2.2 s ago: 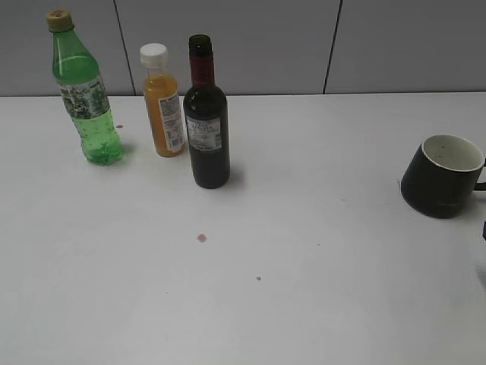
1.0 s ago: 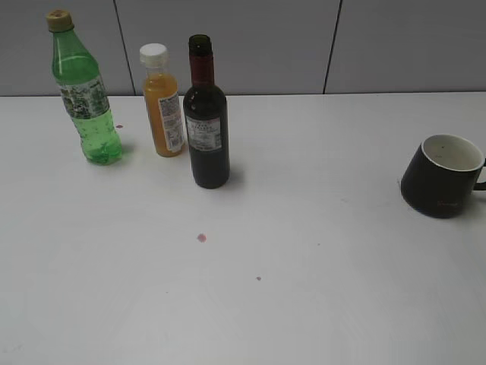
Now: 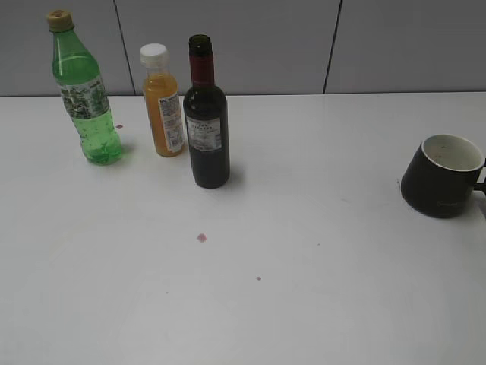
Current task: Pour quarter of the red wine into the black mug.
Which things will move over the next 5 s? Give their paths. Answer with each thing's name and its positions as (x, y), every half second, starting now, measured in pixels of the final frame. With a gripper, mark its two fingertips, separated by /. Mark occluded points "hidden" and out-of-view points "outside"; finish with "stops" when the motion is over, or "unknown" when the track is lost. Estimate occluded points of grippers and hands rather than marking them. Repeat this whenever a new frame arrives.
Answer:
black mug: (443, 176) (443, 176) (441, 172) (438, 172) (433, 170) (430, 170) (430, 170) (414, 173) (377, 180) (341, 187) (303, 197)
robot's right gripper: outside outside outside (479, 166)/outside (468, 158)/outside (461, 148)/(471, 145) (462, 149)/(464, 149) (466, 137)/(467, 137) (468, 171)/(470, 171) (414, 172)/(416, 171) (310, 148)/(312, 147)

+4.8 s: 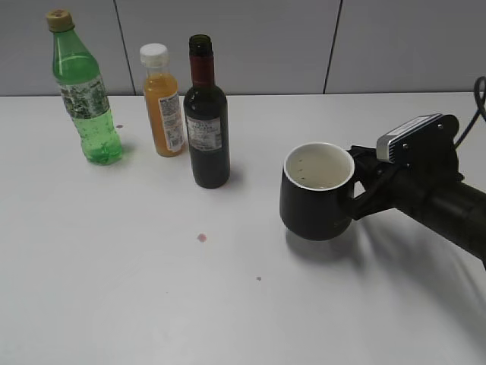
black mug: (319, 191) (280, 207) (248, 219) (243, 217) (237, 217) stops
robot's right gripper: (351, 149)/(352, 148) (271, 157)/(272, 156) (251, 170)/(252, 169) (250, 171)/(251, 170) (243, 174)/(257, 154) (271, 178)/(286, 159) (322, 106)/(347, 100) (366, 110)/(395, 110) (393, 99)/(424, 101) (443, 144)/(477, 145) outside

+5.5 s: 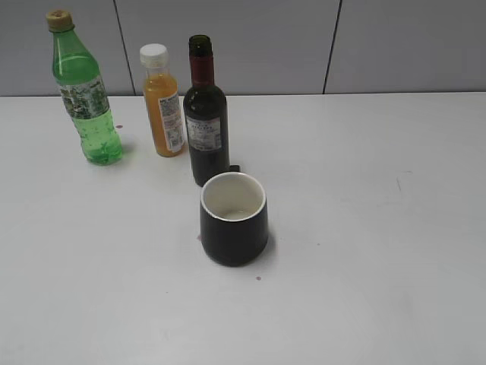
robot's left gripper: outside outside outside outside outside outside outside outside outside outside (27, 29)/(69, 57)

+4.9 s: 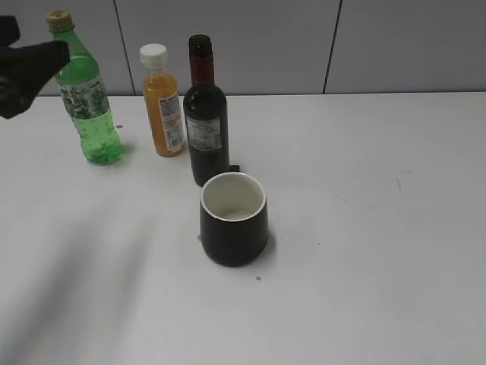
red wine bottle: (206, 119) (206, 119) (206, 119) (206, 119) (206, 119) (206, 119) (206, 119) (205, 118) (204, 116) (200, 113) (191, 104)
robot's left gripper: (15, 19)/(59, 46) (74, 78)/(113, 108) (135, 102)/(167, 128) (176, 111)/(204, 136) (183, 111)/(213, 134) (199, 114)/(226, 136) (208, 114)/(235, 136) (212, 114)/(238, 135) (214, 114)/(235, 131) (213, 113)/(235, 129) (209, 81)/(232, 99)

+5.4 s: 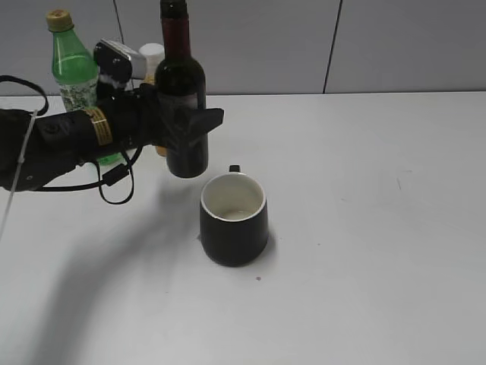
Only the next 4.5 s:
red wine bottle: (182, 97) (152, 107) (121, 118) (91, 129) (71, 135) (66, 135) (77, 141) (99, 154) (113, 165) (120, 167)
robot's left gripper: (191, 95)/(215, 113) (134, 107)/(165, 125) (86, 122)/(125, 136) (78, 122)/(123, 142) (49, 121)/(93, 148) (48, 118)/(91, 148) (68, 105)/(104, 140) (91, 131)/(114, 168) (108, 138)/(121, 177) (119, 136)/(126, 174)

